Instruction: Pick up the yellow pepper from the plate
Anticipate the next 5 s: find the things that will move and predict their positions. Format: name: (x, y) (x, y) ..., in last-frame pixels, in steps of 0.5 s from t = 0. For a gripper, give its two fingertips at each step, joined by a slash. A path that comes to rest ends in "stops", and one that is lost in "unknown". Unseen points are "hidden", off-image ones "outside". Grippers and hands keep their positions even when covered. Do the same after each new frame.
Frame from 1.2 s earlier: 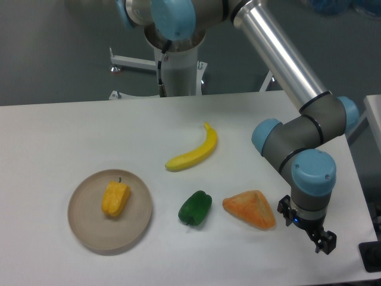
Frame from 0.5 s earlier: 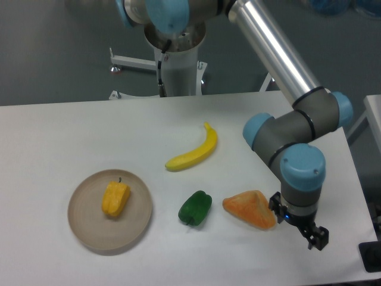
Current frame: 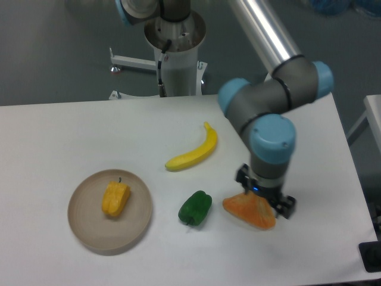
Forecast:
yellow bell pepper: (115, 199) (115, 199) (115, 199) (115, 199) (115, 199) (115, 199) (114, 199) (113, 198) (119, 199) (153, 195) (207, 187)
gripper: (278, 213)/(249, 191) (208, 191)/(177, 174) (158, 188)/(127, 176) (137, 188)/(106, 177) (133, 189)/(103, 178) (129, 191)/(100, 180) (129, 193)/(101, 182) (124, 192)/(106, 185) (124, 193)/(107, 186) (160, 192)/(143, 185) (219, 181)/(202, 172)

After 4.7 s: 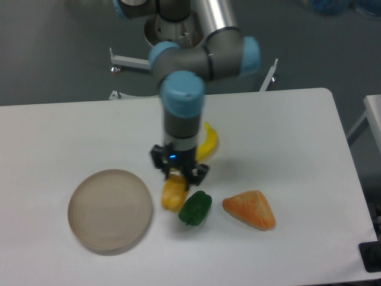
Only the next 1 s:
yellow bell pepper: (175, 192) (232, 184) (247, 185)
gripper: (186, 187)/(169, 180) (244, 179)/(227, 170) (264, 181)/(246, 172)

